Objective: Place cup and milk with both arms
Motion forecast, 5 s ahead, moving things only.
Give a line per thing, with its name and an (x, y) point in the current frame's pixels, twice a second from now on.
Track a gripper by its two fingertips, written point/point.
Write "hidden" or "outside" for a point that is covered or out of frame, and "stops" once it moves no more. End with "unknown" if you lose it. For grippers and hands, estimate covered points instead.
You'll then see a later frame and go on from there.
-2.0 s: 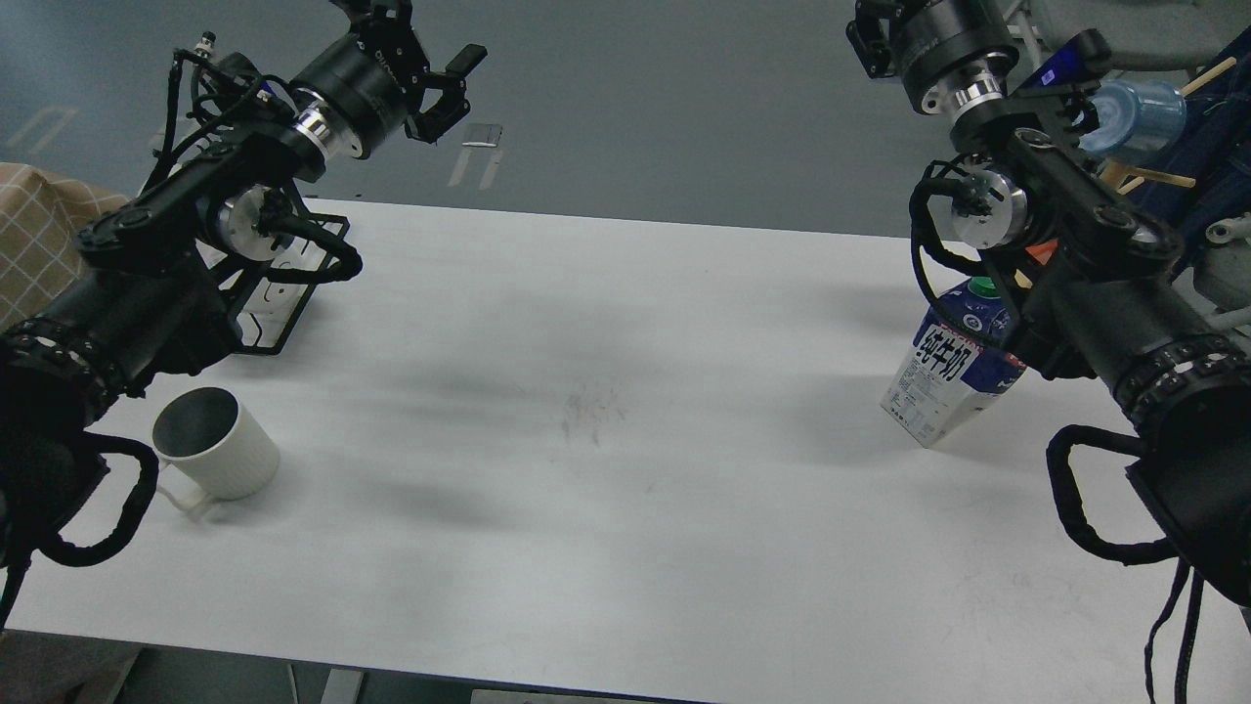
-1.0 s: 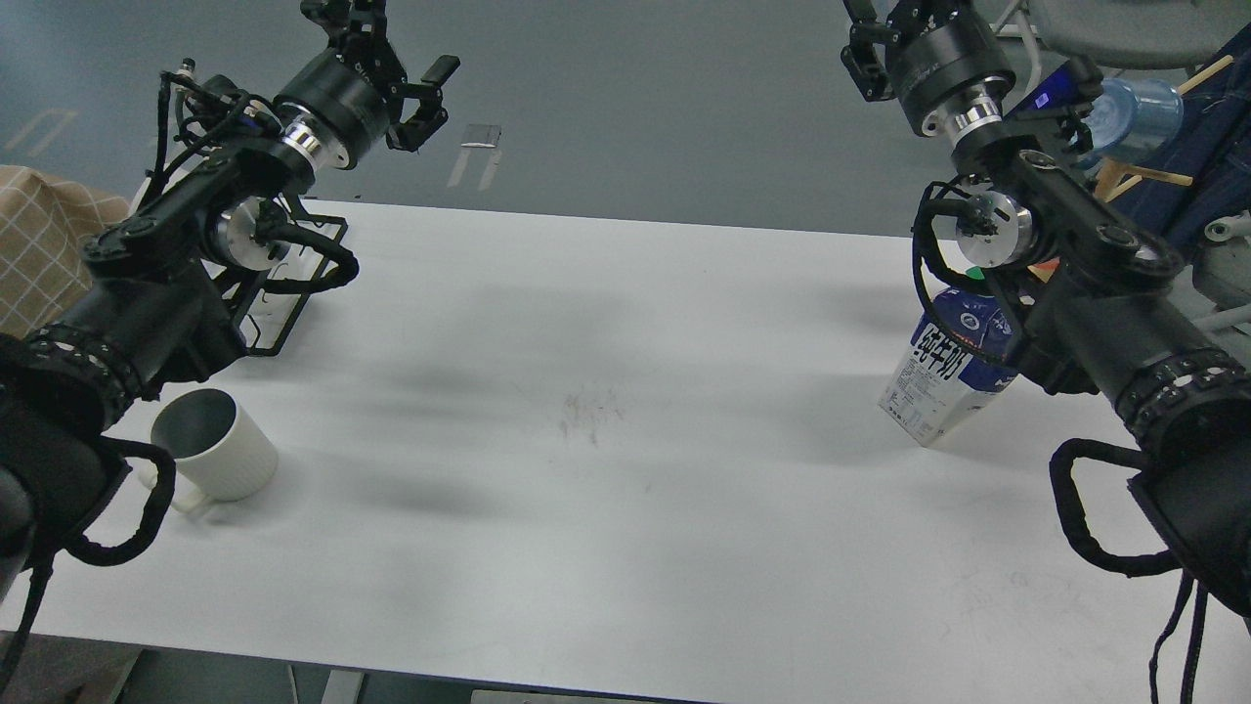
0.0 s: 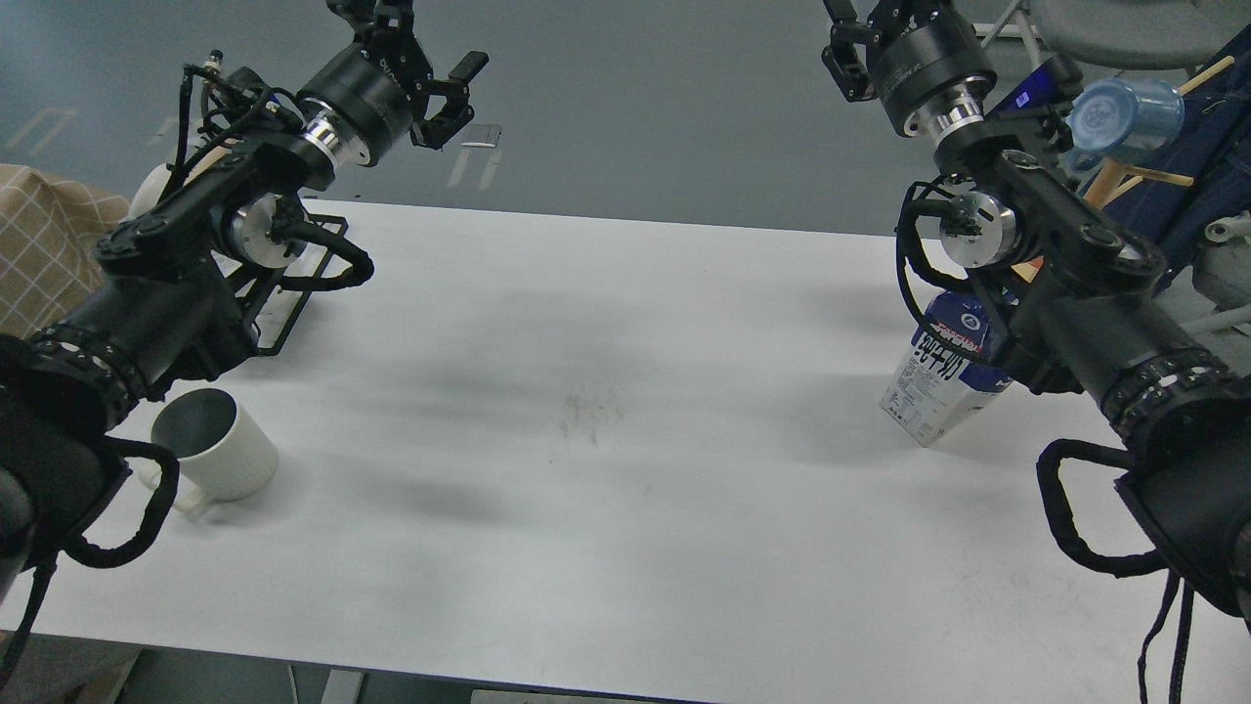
white mug with dark interior: (213, 446) (213, 446) (213, 446) (213, 446) (213, 446) (213, 446) (213, 446) (213, 446) (225, 442) (341, 411) (572, 365)
robot's left gripper: outside/(477, 53) outside/(477, 56) outside/(474, 51) outside/(372, 36) (271, 205)/(210, 209) (186, 358)/(114, 356) (202, 415)/(132, 411) (178, 430)/(178, 430) (188, 420)/(188, 420) (315, 370)/(315, 370) (560, 323)/(560, 323)
robot's right gripper: outside outside outside outside outside outside/(825, 5) outside/(826, 13) outside/(825, 16) outside/(821, 18) outside outside

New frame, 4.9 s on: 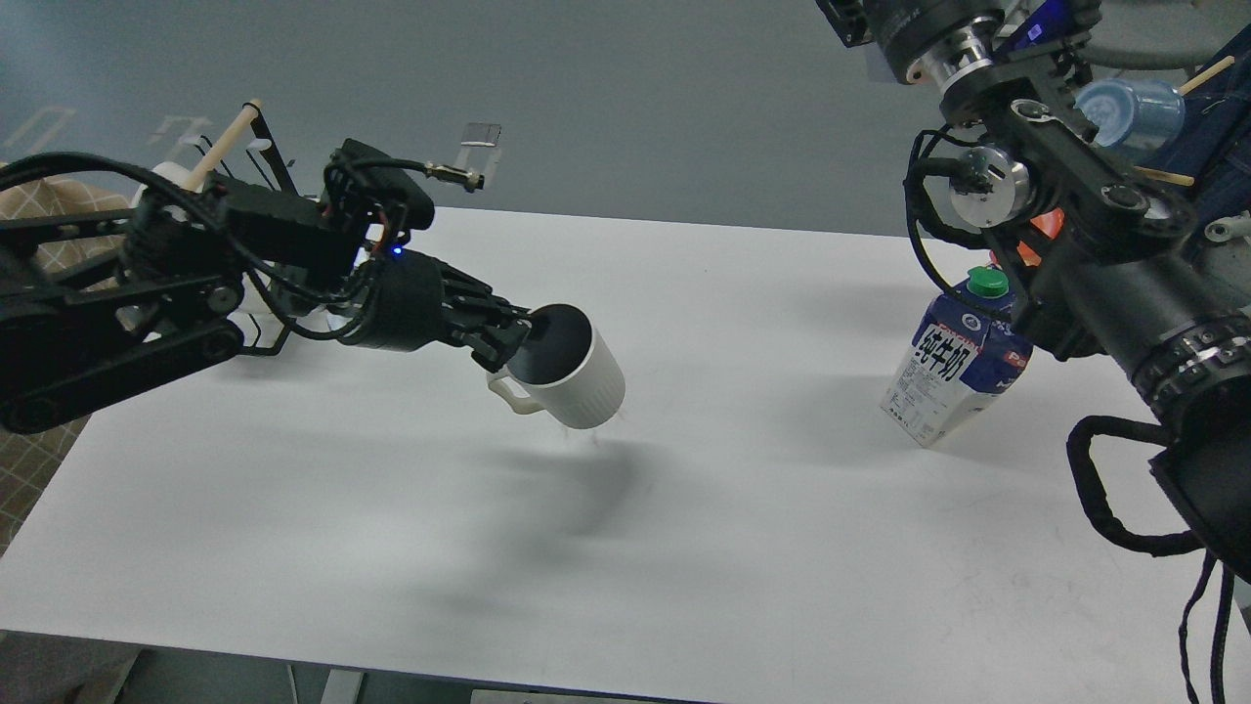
white mug with dark interior: (563, 366) (622, 364) (593, 389) stops
blue and white milk carton: (958, 360) (958, 360) (958, 360) (958, 360) (958, 360) (958, 360) (958, 360) (958, 360) (958, 360) (903, 350) (809, 333)
robot's left gripper: (540, 328)/(540, 328) (610, 335)/(610, 335) (587, 353)/(587, 353) (595, 383)/(560, 343) (632, 205)/(572, 171) outside/(548, 1) outside outside stops
robot's right gripper: outside outside outside outside outside outside (1151, 308)/(1232, 275) (1048, 371)/(1115, 346) (992, 356)/(1019, 344) (983, 339)/(983, 339) (871, 279)/(871, 279)

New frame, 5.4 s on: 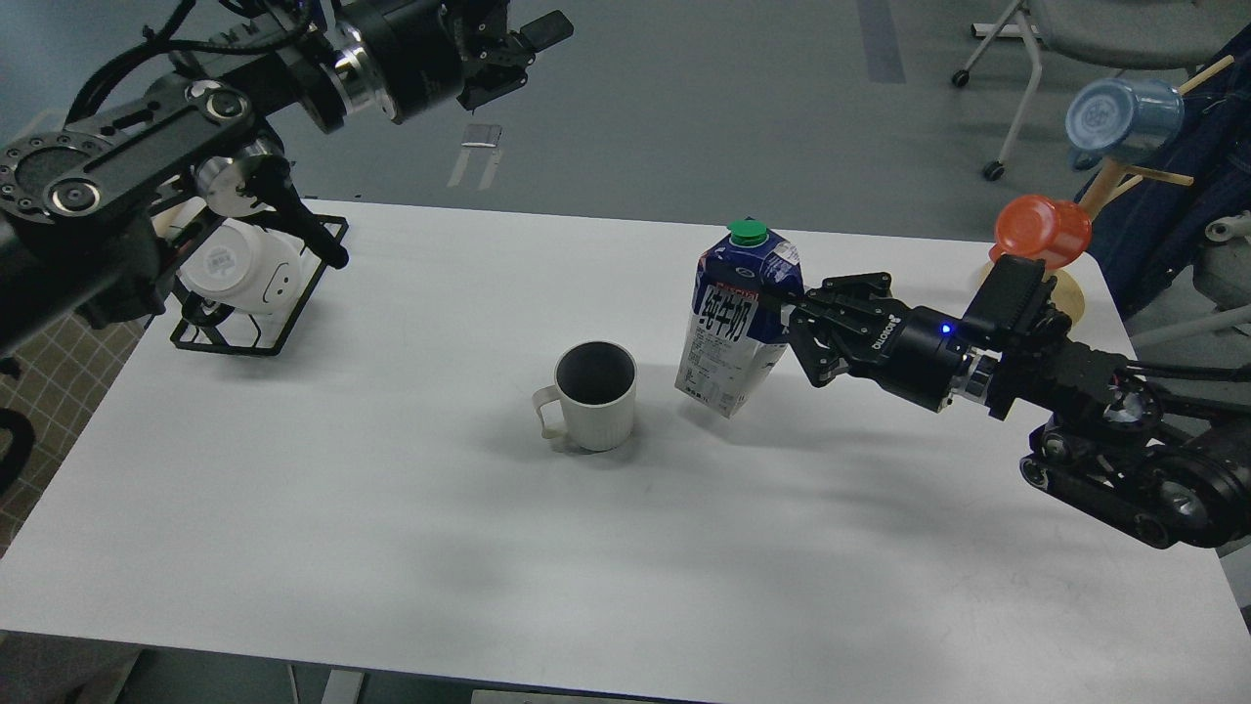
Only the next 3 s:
blue and white milk carton: (737, 321) (709, 335) (705, 341) stops
robot's left gripper: outside/(564, 20) outside/(559, 30) outside/(555, 28) outside/(555, 28) outside/(549, 28) outside outside/(470, 13)
robot's right gripper: (767, 304)/(767, 304) (720, 312)/(720, 312) (709, 343)/(745, 302) (738, 344)/(776, 300) (858, 332)/(899, 293) outside outside

